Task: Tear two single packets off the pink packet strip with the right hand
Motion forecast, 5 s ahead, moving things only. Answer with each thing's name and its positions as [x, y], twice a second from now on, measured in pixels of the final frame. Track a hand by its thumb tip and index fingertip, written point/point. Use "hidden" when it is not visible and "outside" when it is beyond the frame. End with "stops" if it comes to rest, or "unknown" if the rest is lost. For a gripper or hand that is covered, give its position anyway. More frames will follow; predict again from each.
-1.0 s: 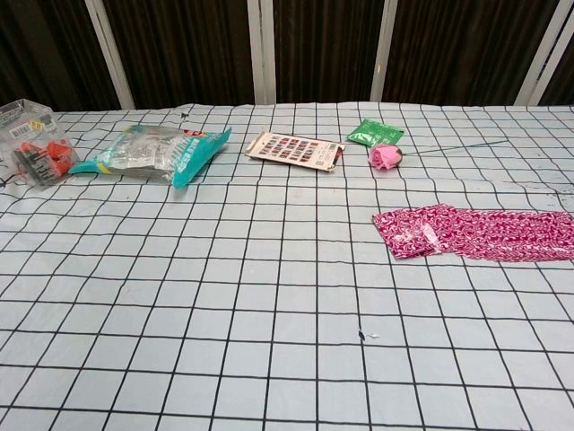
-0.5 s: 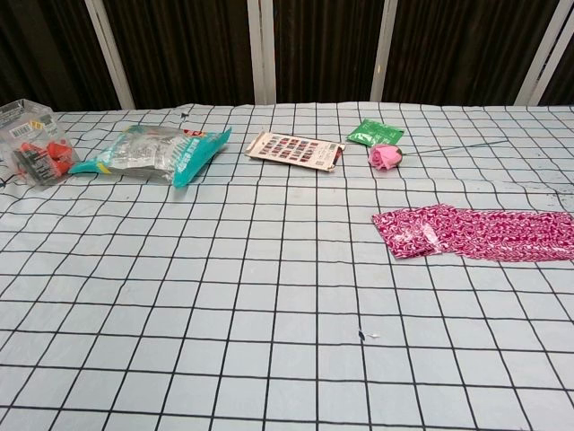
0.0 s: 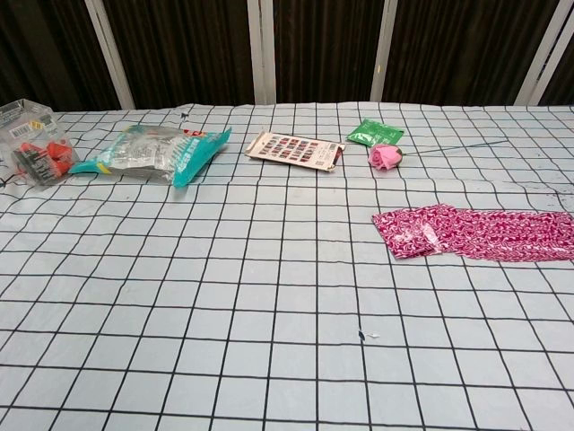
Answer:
pink patterned packet: [403, 233] [403, 233] [403, 233] [403, 233] [403, 233] [401, 234] [389, 238] [365, 245] [336, 254] stops
silver five-fingered robot hand: outside [572, 220]/[527, 163] [520, 260]/[435, 210] [489, 267]/[409, 221] [488, 268]/[416, 225] [483, 276]/[413, 235] [467, 285]/[395, 242] [441, 296]/[370, 249] [413, 307]/[343, 258] [447, 247]/[380, 198] [489, 268]/[417, 223]

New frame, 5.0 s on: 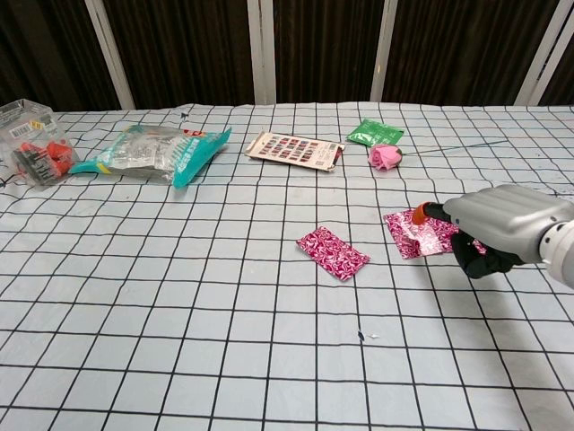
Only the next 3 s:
pink patterned packet: [413, 233] [414, 233] [415, 253] [430, 280] [447, 307] stops
silver five-fingered robot hand: [489, 268]/[417, 223] [484, 284]/[413, 236] [496, 309]/[414, 256] [529, 352]/[428, 284] [566, 366]/[456, 287] [572, 233]/[508, 162] outside

